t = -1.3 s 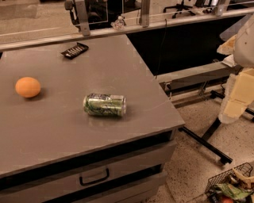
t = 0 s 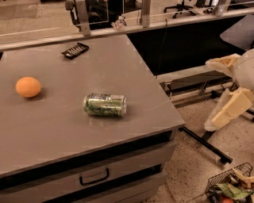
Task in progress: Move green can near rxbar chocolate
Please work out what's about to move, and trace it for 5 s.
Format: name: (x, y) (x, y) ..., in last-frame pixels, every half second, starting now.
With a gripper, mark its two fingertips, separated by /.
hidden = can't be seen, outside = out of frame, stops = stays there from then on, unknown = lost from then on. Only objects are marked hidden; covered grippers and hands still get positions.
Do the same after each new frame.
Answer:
green soda can: (105, 105) (105, 105) (105, 105) (105, 105) (105, 105) (105, 105) (105, 105) (105, 105) (105, 104) (106, 98) (109, 83)
robot gripper: (207, 127)/(206, 63) (184, 123)/(187, 62) (171, 115)/(176, 55) (159, 119)/(164, 62) (148, 124)/(153, 69) (137, 127)/(143, 74) (129, 128)/(137, 77) (121, 129)/(131, 79) (114, 121)/(121, 86) (111, 108)/(115, 87) (112, 92)/(118, 74)

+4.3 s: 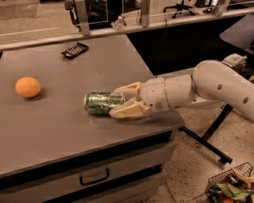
green soda can: (105, 103) (108, 88) (111, 73) (112, 61) (108, 57) (104, 55) (100, 53) (96, 51) (94, 51) stops
robot gripper: (110, 113)/(114, 92) (111, 97)/(117, 78) (112, 81)/(121, 65) (111, 68)/(122, 54) (108, 62)/(117, 50) (104, 60)/(113, 48) (100, 58)/(110, 46) (96, 56)/(106, 44) (93, 57)/(104, 44) (90, 62)/(107, 42) (90, 67)/(115, 37)

